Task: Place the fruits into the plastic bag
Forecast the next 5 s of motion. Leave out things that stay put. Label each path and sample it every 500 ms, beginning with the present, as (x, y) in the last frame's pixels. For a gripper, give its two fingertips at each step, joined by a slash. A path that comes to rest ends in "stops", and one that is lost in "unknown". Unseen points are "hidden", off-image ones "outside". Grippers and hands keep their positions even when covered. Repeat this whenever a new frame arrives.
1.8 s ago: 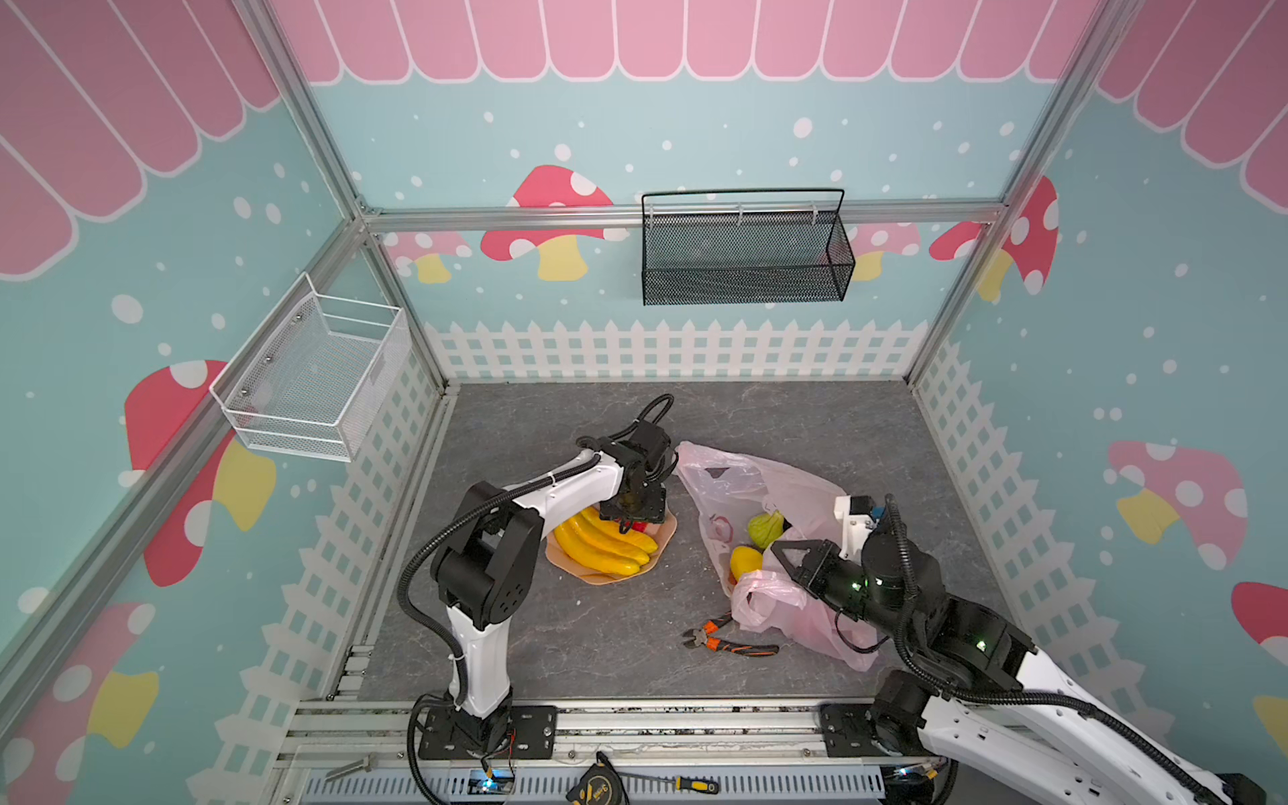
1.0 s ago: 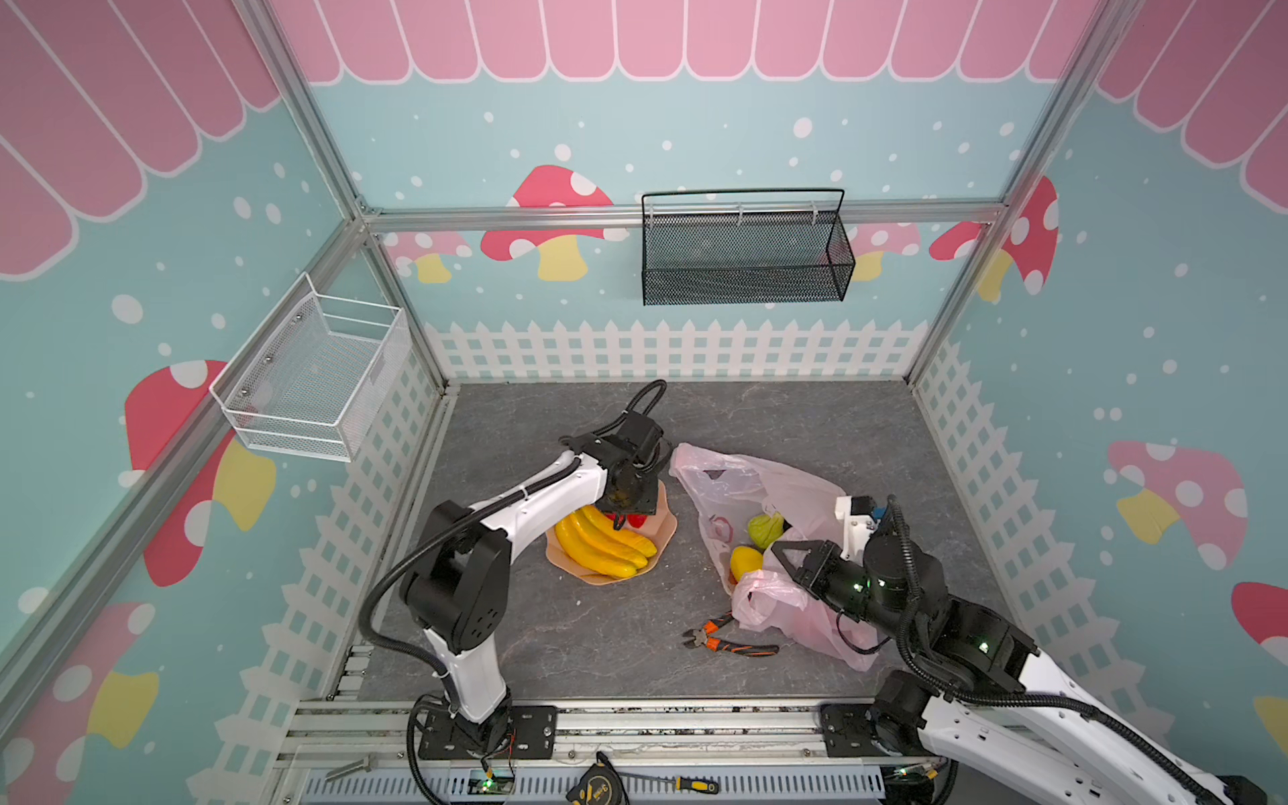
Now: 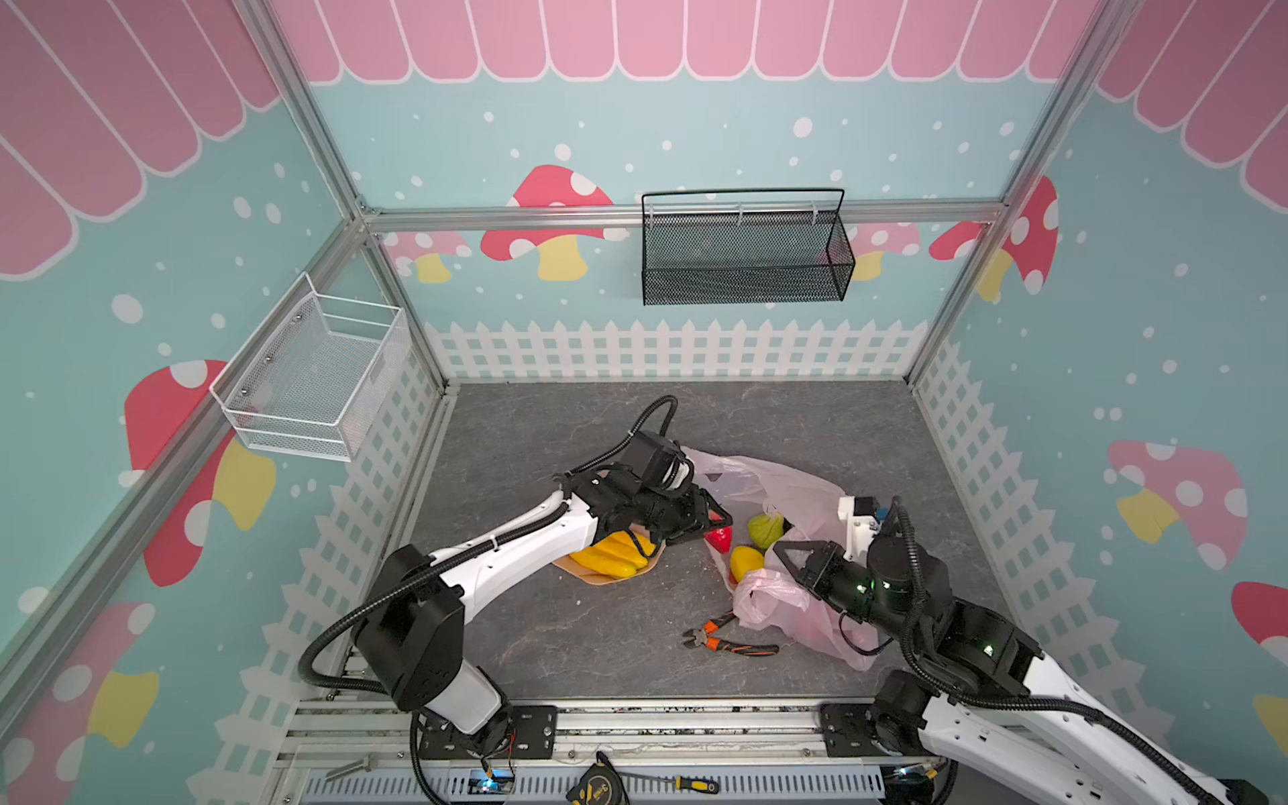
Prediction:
red strawberry: (718, 537) (755, 547) hidden hidden hidden hidden hidden hidden hidden hidden hidden
robot's left gripper: (709, 533)/(728, 524) (746, 543)/(767, 534) (783, 554)/(809, 543) (778, 561)/(825, 545) (746, 533)/(793, 516) (680, 518)/(730, 508) (599, 501)/(647, 491) (597, 504)/(637, 496) (601, 506)/(637, 498) (606, 510)/(633, 504) (611, 500)/(631, 495)

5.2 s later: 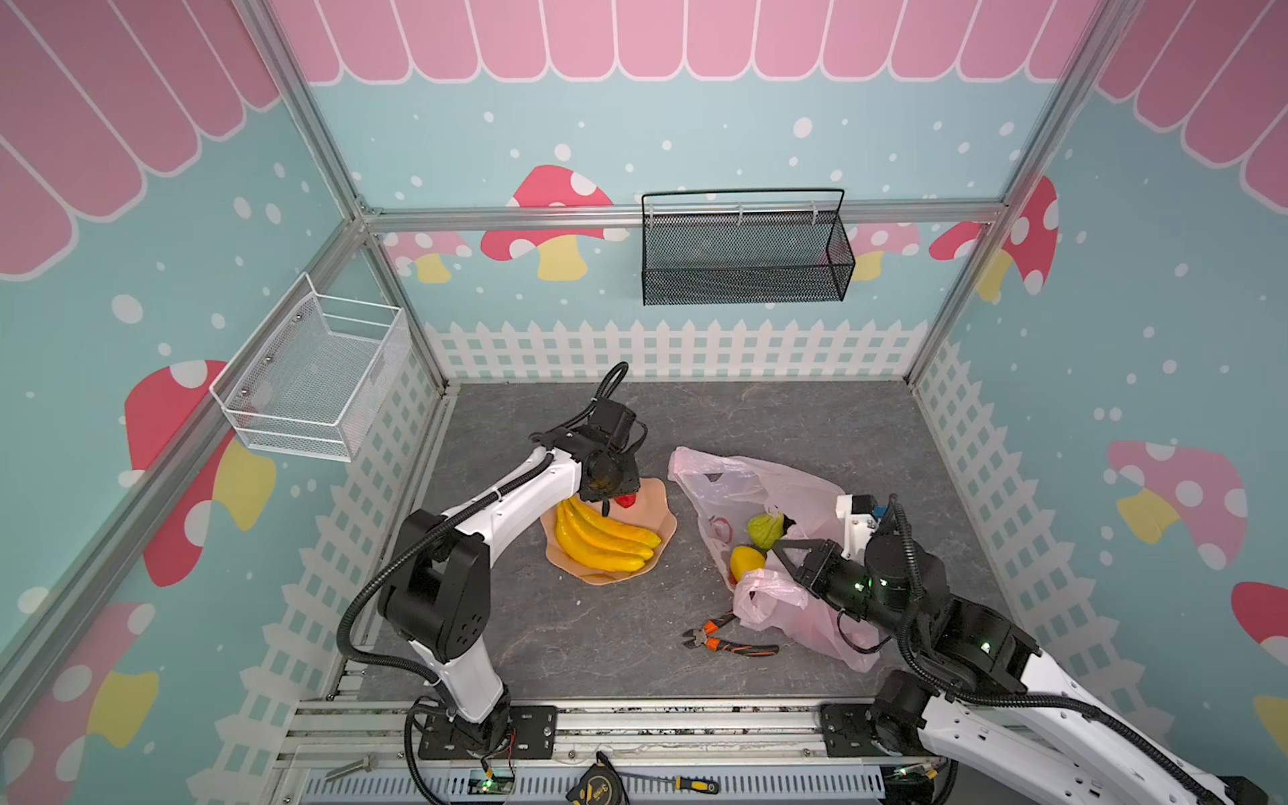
red strawberry: (624, 495) (680, 499) (741, 543) hidden hidden (771, 545) stops
robot's left gripper: (612, 488)/(631, 483) (668, 491)/(686, 487) (730, 536)/(747, 531) (774, 544)/(793, 540) (758, 544)/(806, 533) (704, 521)/(756, 514) (618, 502)/(669, 490) (534, 488)/(574, 477) (543, 500)/(579, 491) (549, 503)/(574, 497) (557, 503)/(569, 500)

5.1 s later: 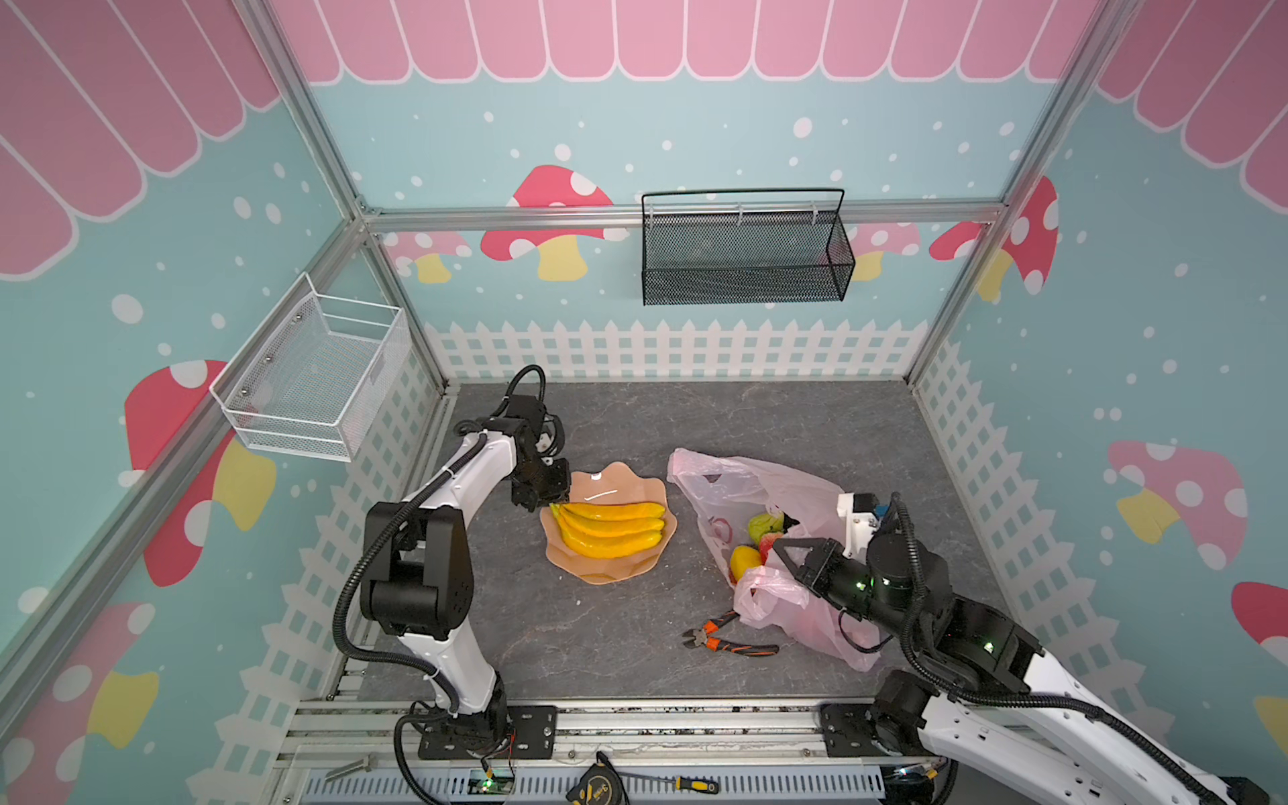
yellow banana bunch: (608, 527) (616, 519) (637, 500) (669, 508) (704, 511) (737, 520) (760, 534) (775, 538) stops
robot's left gripper: (559, 503)/(567, 501) (567, 501)/(570, 500) (581, 474)/(584, 473) (613, 476)/(616, 476) (655, 468)/(659, 468) (704, 478)/(707, 478) (741, 496)/(745, 497) (765, 514)/(769, 515) (746, 508)/(783, 514) (728, 476)/(767, 478) (679, 435)/(721, 448)

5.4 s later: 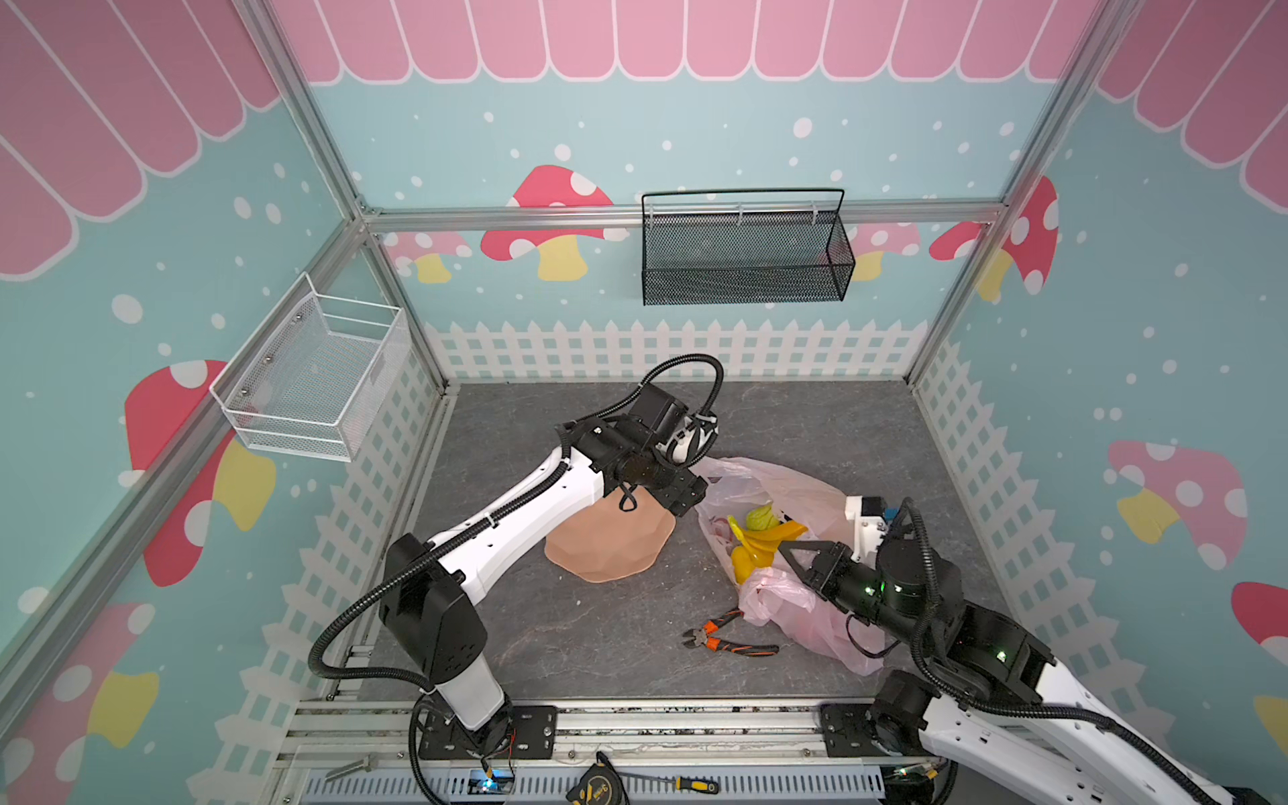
red strawberry: hidden hidden hidden hidden hidden (737, 547) (727, 495) (706, 495) (691, 495) (676, 495) (676, 495)
yellow banana bunch: (767, 543) (767, 543) (768, 543) (770, 541) (768, 533) (751, 497) (717, 441) (700, 441) (693, 445) stops
pink plastic bag: (789, 557) (789, 557) (789, 557) (789, 551) (785, 538) (759, 495) (728, 429) (710, 421) (700, 440) (690, 459) (690, 459)
green fruit: (759, 521) (759, 521) (759, 521) (759, 521) (755, 518) (728, 493) (688, 437) (668, 431) (663, 443) (658, 455) (658, 455)
yellow lemon: (747, 561) (747, 561) (748, 563) (748, 564) (744, 564) (722, 553) (702, 503) (688, 495) (683, 504) (678, 513) (678, 513)
robot's left gripper: (669, 466)/(701, 497) (677, 443)/(700, 482) (691, 447)/(705, 480) (708, 470)/(708, 470) (702, 435)/(703, 436) (680, 387)/(680, 387) (669, 321)/(669, 321) (630, 309)/(630, 309) (609, 329)/(618, 325) (571, 318)/(599, 298) (515, 353)/(558, 338)
robot's right gripper: (781, 546)/(781, 546) (781, 548)/(781, 548) (784, 550)/(784, 550) (785, 543)/(785, 543) (792, 526)/(792, 526) (812, 458)/(812, 458) (812, 407)/(812, 407) (786, 404)/(786, 404) (765, 417)/(770, 426) (766, 407)/(785, 433) (821, 392)/(856, 419)

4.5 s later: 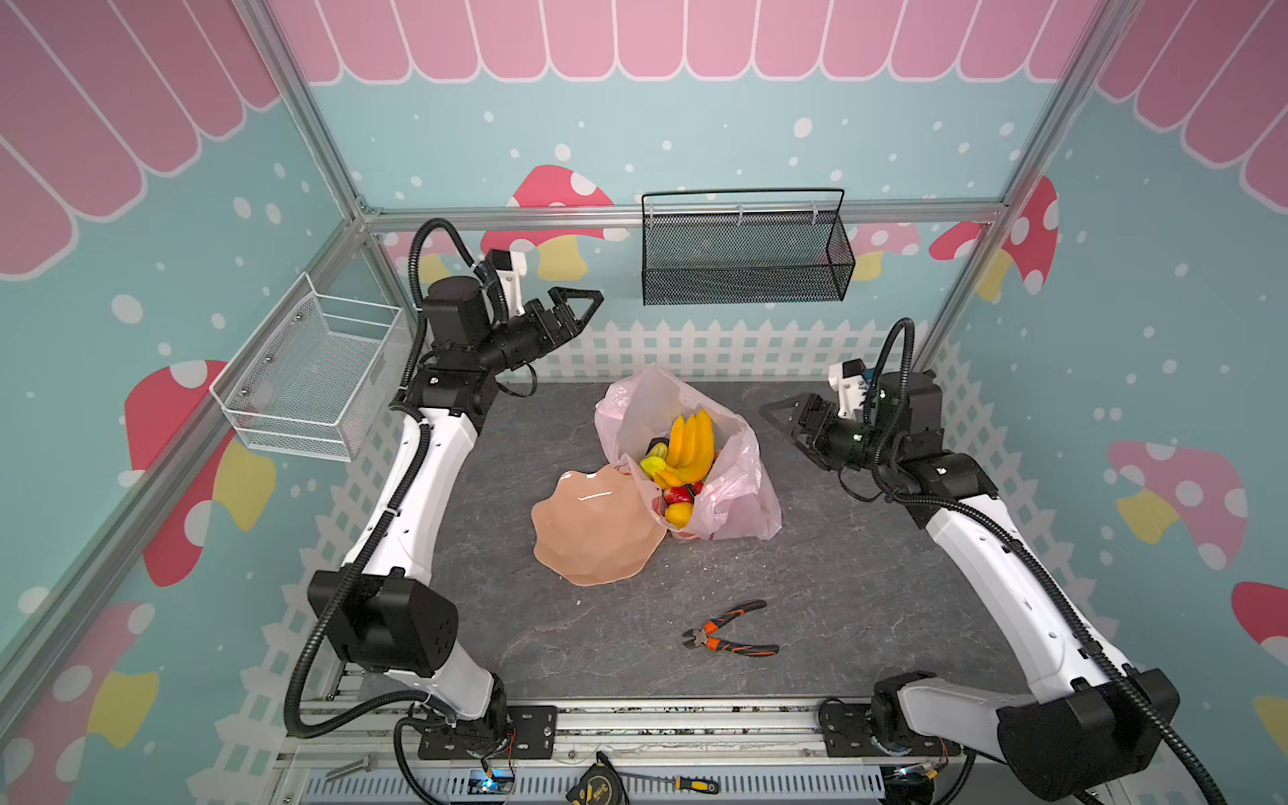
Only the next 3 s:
robot's left gripper: (571, 318)/(599, 298) (515, 353)/(558, 338) (475, 453)/(528, 438) (480, 501)/(530, 492) (506, 498)/(554, 497) (496, 476)/(545, 472) (497, 477)/(545, 474)
robot's right gripper: (766, 407)/(785, 433) (821, 392)/(856, 419) (885, 441)/(936, 468) (873, 501)/(924, 519) (853, 498)/(905, 504) (847, 481)/(897, 486) (848, 480)/(898, 486)

